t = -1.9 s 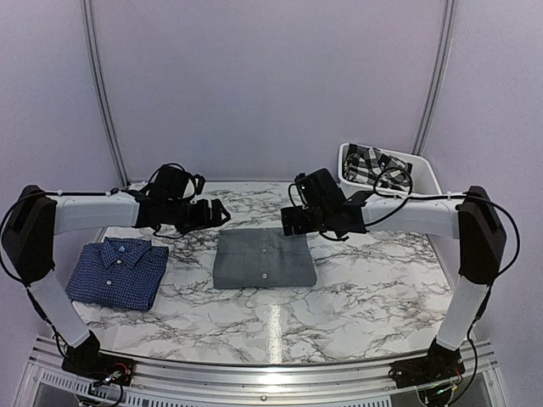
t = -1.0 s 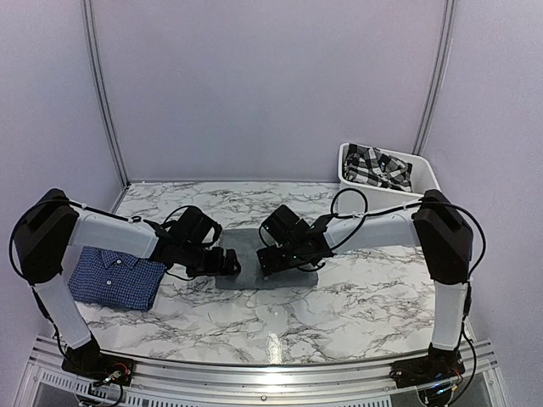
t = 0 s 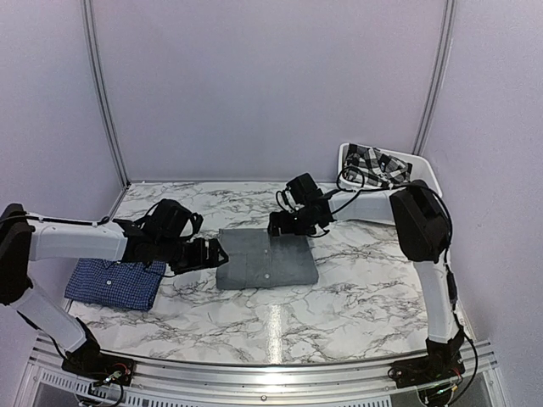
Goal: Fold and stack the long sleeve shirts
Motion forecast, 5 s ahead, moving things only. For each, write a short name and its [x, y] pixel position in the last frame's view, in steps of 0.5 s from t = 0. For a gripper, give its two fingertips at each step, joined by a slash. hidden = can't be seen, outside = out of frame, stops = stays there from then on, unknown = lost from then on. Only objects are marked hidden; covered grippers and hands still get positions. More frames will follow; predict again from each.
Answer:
gray button-up shirt: [266, 259] [266, 259] [266, 259] [266, 259] [266, 259] [266, 258] [266, 258] [256, 258] [246, 259] stops
robot's left gripper: [199, 265]/[226, 259] [170, 251]/[200, 244] [166, 236]/[197, 229] [202, 253]/[227, 245] [210, 264]/[233, 257] [218, 266]/[231, 263] [223, 265]/[225, 265] [202, 263]/[207, 262] [191, 261]/[206, 259] [191, 268]/[203, 265] [207, 263]/[207, 263]
robot's right gripper: [271, 230]/[296, 229] [303, 200]/[334, 199] [320, 224]/[351, 221] [335, 240]/[366, 238] [348, 238]/[378, 237] [342, 248]/[367, 246] [328, 262]/[350, 259] [310, 264]/[331, 261] [286, 275]/[305, 271] [289, 282]/[308, 277] [289, 282]/[308, 278]

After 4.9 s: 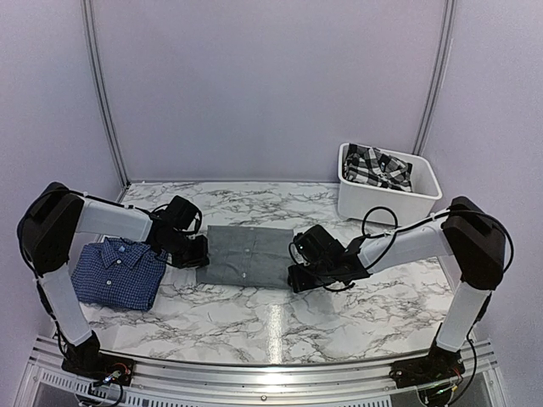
gray button-up shirt: [247, 257] [233, 253] [218, 249] [230, 236] [262, 245] [280, 249] [280, 249] [279, 249] [261, 233] [272, 251] [288, 270]
robot's left gripper: [207, 263]/[207, 263] [195, 249]/[195, 249] [180, 230]/[180, 230] [266, 210]/[276, 211] [280, 224]/[304, 225] [237, 237]/[261, 233] [247, 252]/[270, 248] [262, 251]/[265, 250] [247, 231]/[249, 231] [225, 233]/[255, 235] [219, 259]/[241, 258]
robot's right gripper: [289, 282]/[308, 277] [288, 271]/[308, 267] [289, 269]/[309, 266] [316, 219]/[339, 221] [337, 236]/[362, 238] [306, 254]/[327, 256] [297, 251]/[316, 256] [294, 260]/[310, 265] [278, 244]/[278, 244] [312, 265]/[314, 265] [327, 265]/[342, 265]

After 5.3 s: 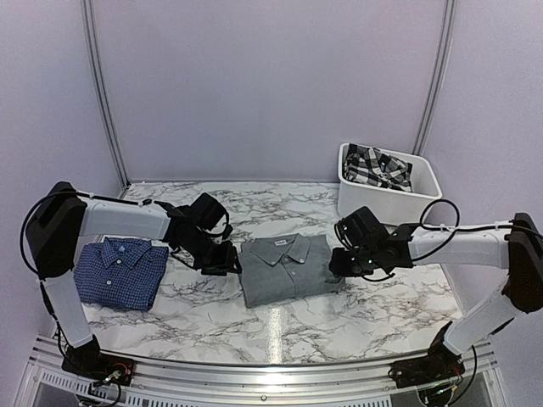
gray button-up shirt: [289, 270] [294, 272] [294, 272] [294, 272] [297, 268] [300, 266] stops
robot's left gripper: [226, 273]/[240, 271] [241, 265]/[247, 264] [236, 258]/[244, 256] [233, 258]/[241, 256] [233, 258]/[241, 256] [235, 255]/[243, 253] [245, 253]/[252, 252] [262, 278]/[264, 278] [261, 289]/[263, 289] [217, 258]/[222, 257] [150, 272]/[164, 271]
robot's right gripper: [330, 267]/[339, 267] [332, 290]/[342, 289] [299, 239]/[315, 238] [303, 243]/[315, 241] [310, 239]/[310, 239] [320, 228]/[320, 228] [318, 237]/[329, 236] [307, 239]/[315, 238] [306, 252]/[323, 250] [285, 286]/[301, 282] [281, 281]/[306, 276]

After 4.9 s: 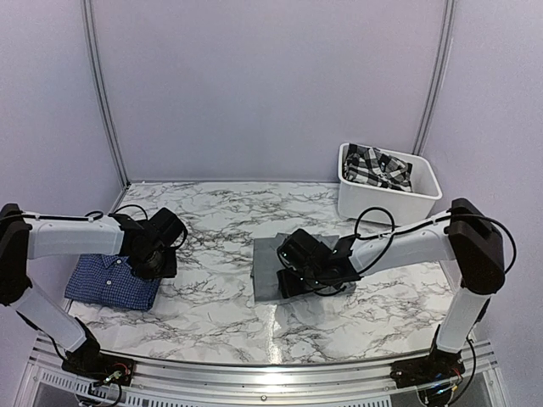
gray button-up shirt: [302, 268] [302, 268] [302, 268] [302, 268] [302, 268] [302, 268] [302, 267] [303, 265] [303, 259] [257, 244] [198, 251]
blue checkered shirt: [118, 275] [118, 274] [133, 274] [180, 271] [185, 270] stops
robot's left gripper: [156, 271]/[169, 270] [151, 276]/[162, 276] [169, 272]/[169, 272] [229, 266]/[229, 266] [230, 259]/[249, 259] [247, 264]/[264, 264] [248, 272]/[263, 273] [260, 271]/[263, 271] [264, 256]/[265, 256] [223, 228]/[223, 228] [161, 240]/[162, 240]
robot's right gripper: [281, 285]/[304, 280] [299, 255]/[331, 252] [319, 249]/[351, 250] [329, 247]/[360, 249] [330, 251]/[361, 253] [340, 254]/[361, 258] [339, 263]/[352, 265] [335, 260]/[338, 261] [334, 248]/[334, 248] [295, 228]/[295, 228] [224, 237]/[224, 237]

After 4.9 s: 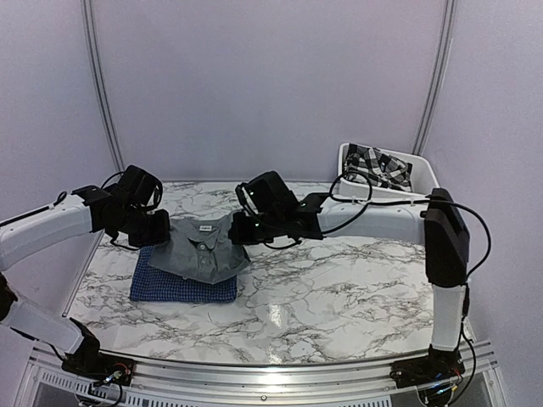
gray button-up shirt: [200, 249] [186, 256] [186, 262] [187, 265] [187, 265] [187, 265] [182, 267] [154, 256] [132, 247] [126, 244] [126, 244]
blue checkered shirt: [185, 270] [185, 270] [185, 270] [185, 270] [185, 270] [185, 271] [180, 272] [153, 260] [131, 251] [125, 248] [125, 248]
robot's left gripper: [167, 236]/[167, 236] [148, 246]/[148, 246] [131, 254]/[151, 249] [147, 240]/[163, 236] [178, 249]/[194, 246] [238, 266]/[255, 264] [238, 286]/[255, 286] [200, 270]/[216, 269] [171, 258]/[186, 256] [166, 257]/[180, 255] [176, 240]/[204, 237]
robot's right gripper: [230, 235]/[230, 235] [217, 244]/[217, 244] [219, 258]/[232, 257] [236, 272]/[246, 269] [243, 289]/[253, 286] [289, 250]/[310, 249] [295, 258]/[321, 256] [294, 258]/[321, 256] [294, 258]/[321, 256] [293, 258]/[323, 256] [291, 249]/[324, 247]

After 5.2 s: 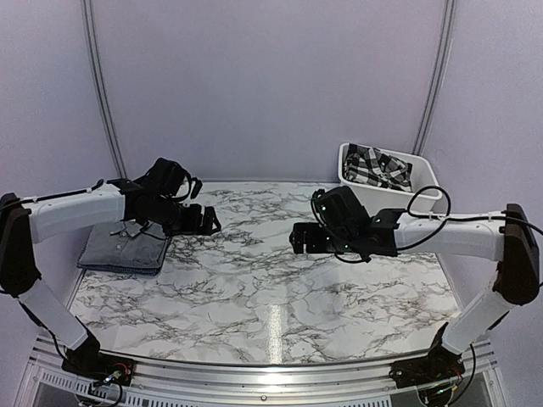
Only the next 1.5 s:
robot's left gripper: [191, 229]/[219, 228] [187, 203]/[216, 201] [176, 192]/[206, 188] [170, 195]/[200, 189]
robot's right gripper: [291, 238]/[323, 238] [315, 184]/[350, 188] [338, 169]/[373, 175] [342, 173]/[377, 179]

